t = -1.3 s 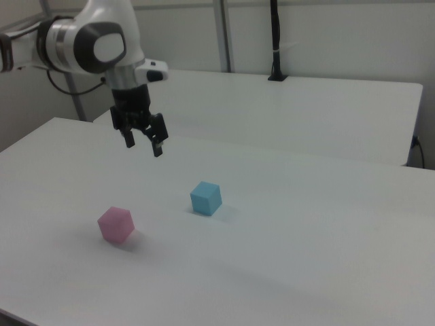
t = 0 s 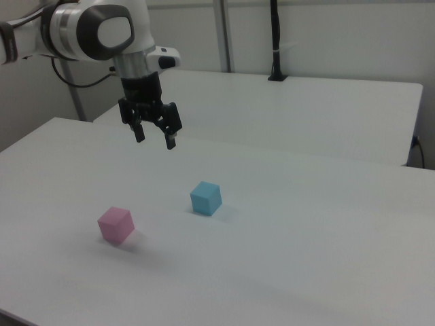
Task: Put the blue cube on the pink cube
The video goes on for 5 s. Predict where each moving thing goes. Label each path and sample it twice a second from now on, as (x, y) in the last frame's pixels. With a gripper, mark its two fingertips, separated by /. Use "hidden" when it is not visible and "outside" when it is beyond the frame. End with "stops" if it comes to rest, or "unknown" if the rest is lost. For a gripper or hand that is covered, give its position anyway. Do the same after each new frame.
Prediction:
blue cube: (206, 198) (206, 198) (206, 198) (206, 198) (206, 198) (206, 198) (206, 198) (205, 198) (182, 190) (143, 175) (118, 174)
gripper: (172, 148)/(144, 141) (176, 145)/(148, 139) (177, 146)/(149, 140) (177, 146)/(149, 139) (191, 141)/(163, 135) (213, 153)/(186, 147) (217, 185)/(191, 179) (219, 199)/(193, 194) (211, 193)/(195, 190) (156, 162)/(139, 159) (117, 183)/(99, 181)

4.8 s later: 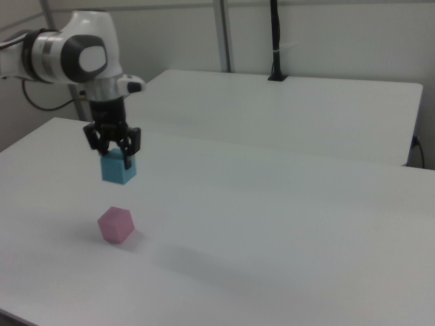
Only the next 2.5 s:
blue cube: (118, 166) (116, 189) (115, 203) stops
gripper: (127, 170)/(109, 168) (118, 195)/(101, 195) (124, 205)/(108, 204) (122, 205)/(108, 203) (123, 201)/(100, 197) (158, 150)/(130, 144)

